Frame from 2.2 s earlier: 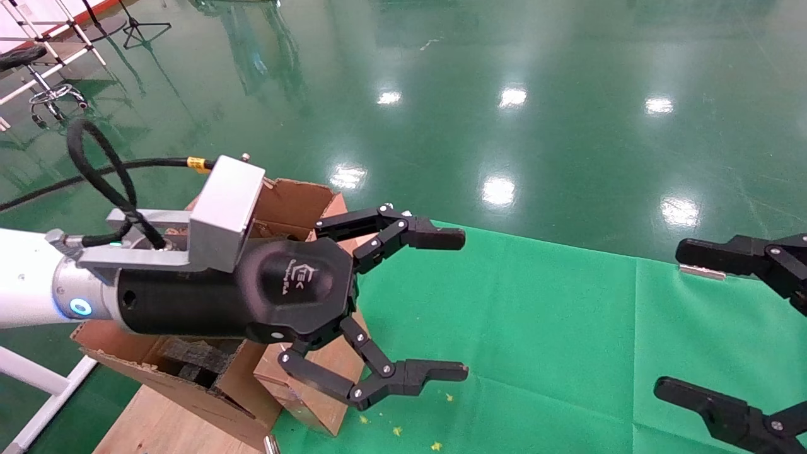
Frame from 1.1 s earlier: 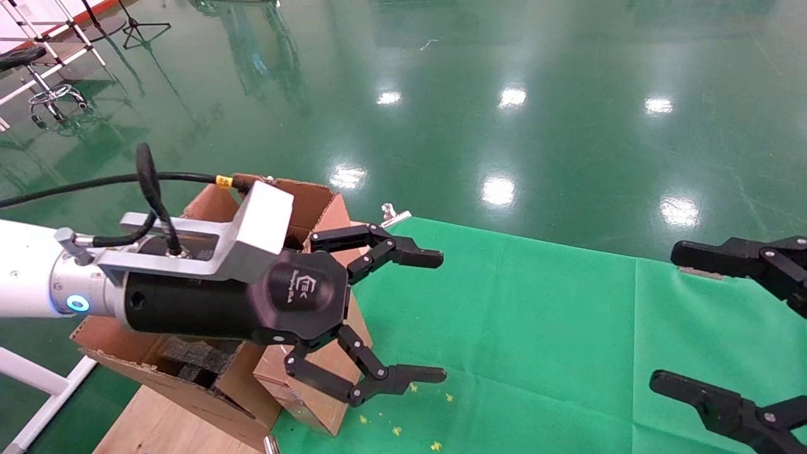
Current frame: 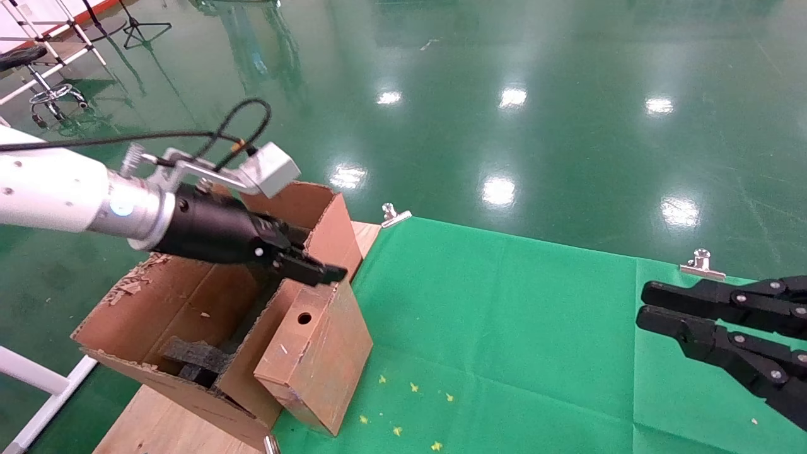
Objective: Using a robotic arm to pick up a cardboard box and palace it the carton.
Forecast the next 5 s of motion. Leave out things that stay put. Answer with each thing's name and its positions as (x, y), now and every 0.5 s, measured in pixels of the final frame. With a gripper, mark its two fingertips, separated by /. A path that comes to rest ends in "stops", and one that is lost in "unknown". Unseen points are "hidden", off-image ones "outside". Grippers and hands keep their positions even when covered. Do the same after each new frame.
small brown cardboard box: (315, 349) (315, 349) (315, 349) (317, 349) (318, 350) (291, 263) (222, 174) (177, 266) (185, 286) (192, 294) (211, 305)
robot's left gripper: (342, 283)/(316, 248) (339, 323)/(312, 290) (336, 349)/(312, 312) (336, 348)/(312, 313) (336, 342)/(318, 316) (313, 229)/(303, 218) (211, 175)/(200, 167) (175, 244)/(164, 237) (185, 272)/(175, 267) (196, 280)/(186, 275) (197, 280)/(183, 273)
robot's right gripper: (765, 357)/(768, 330) (764, 346)/(765, 339) (765, 345)/(766, 339) (765, 352)/(767, 333) (770, 378)/(778, 314) (789, 412)/(801, 297) (803, 429)/outside stops

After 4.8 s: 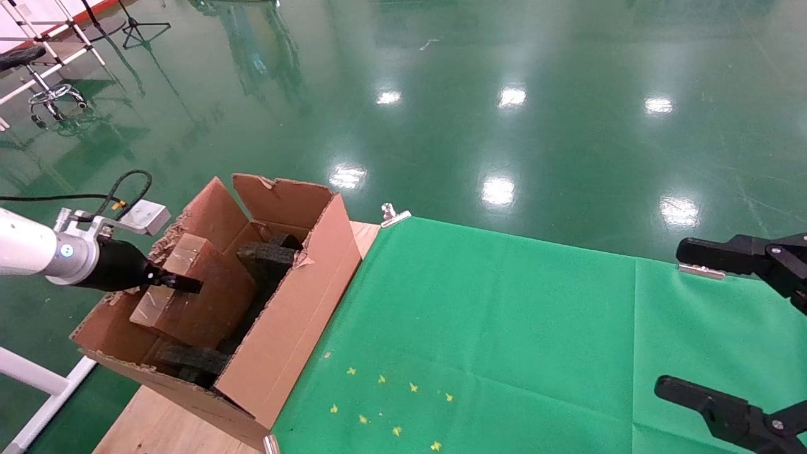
small brown cardboard box: (194, 295) (237, 320) stops
robot's left gripper: (196, 280)/(185, 275) (201, 275)/(181, 266) (227, 228)/(199, 209) (244, 221)/(215, 197) (303, 223)/(280, 193) (361, 235)/(342, 195) (414, 267)/(401, 208) (454, 336)/(451, 239) (461, 375)/(464, 256) (460, 363)/(460, 251) (459, 360)/(460, 249)

